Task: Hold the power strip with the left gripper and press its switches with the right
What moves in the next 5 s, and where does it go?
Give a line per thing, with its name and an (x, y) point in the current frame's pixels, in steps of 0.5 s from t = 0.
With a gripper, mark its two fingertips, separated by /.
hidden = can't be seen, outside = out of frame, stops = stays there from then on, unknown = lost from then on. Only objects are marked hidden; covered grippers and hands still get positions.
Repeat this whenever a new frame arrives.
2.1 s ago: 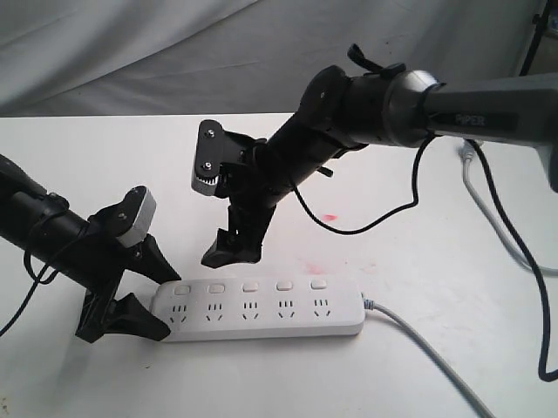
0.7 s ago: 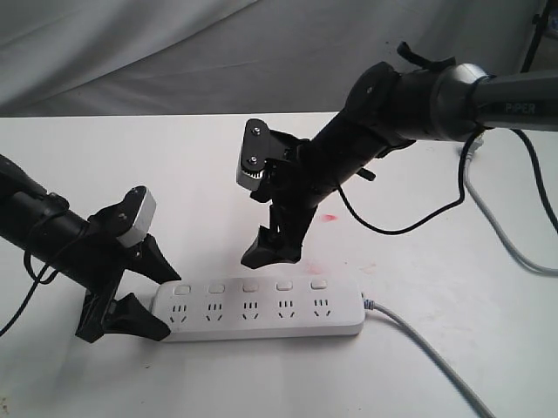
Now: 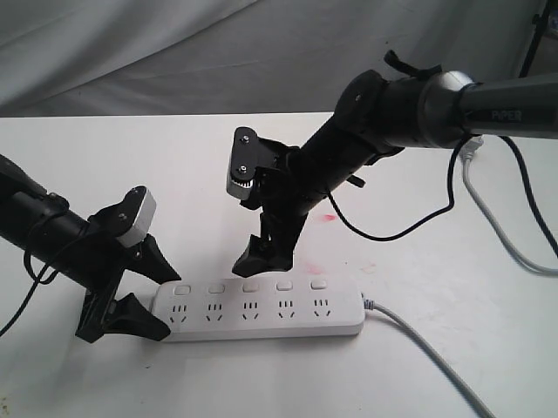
robot's right gripper: (232, 270)/(240, 208) (236, 278)/(243, 216) (242, 288)/(252, 227) (238, 285)/(252, 224) (237, 261)/(249, 196) (240, 263)/(251, 198) (261, 262)/(272, 201) (272, 261)/(286, 199) (273, 269)/(286, 208) (270, 284)/(284, 225) (275, 289)/(295, 232)

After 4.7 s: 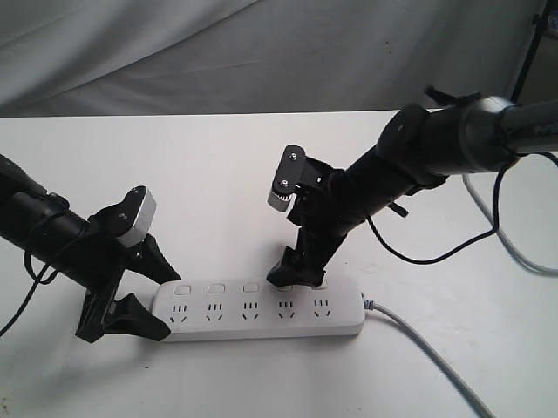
robot's right gripper: (273, 288)/(290, 230) (277, 291)/(296, 233) (274, 284)/(294, 226) (271, 257)/(290, 194) (271, 257)/(290, 194) (300, 267)/(315, 207) (309, 268)/(322, 209) (309, 282)/(322, 225) (305, 287)/(319, 232) (309, 283)/(323, 227) (309, 289)/(325, 235)

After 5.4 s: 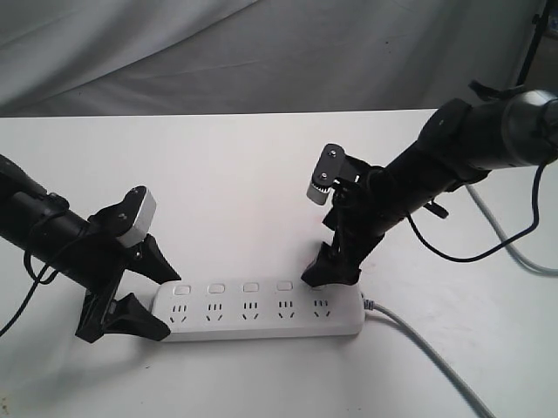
robot's right gripper: (306, 288)/(325, 235) (303, 264)/(323, 208) (298, 238)/(325, 184) (294, 182)/(338, 137) (296, 111)/(347, 71) (360, 9)/(368, 5) outside outside outside outside outside

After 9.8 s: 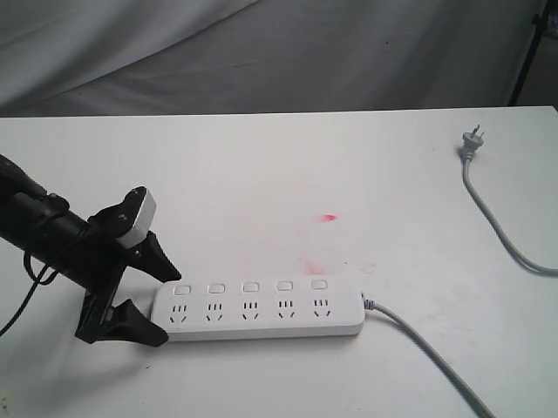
robot's left gripper: (183, 288)/(171, 343) (183, 286)/(170, 346) (173, 217)/(169, 262) (134, 152)/(134, 152) (123, 152)/(123, 152) (123, 152)/(123, 152) (106, 127)/(106, 127) outside outside stops

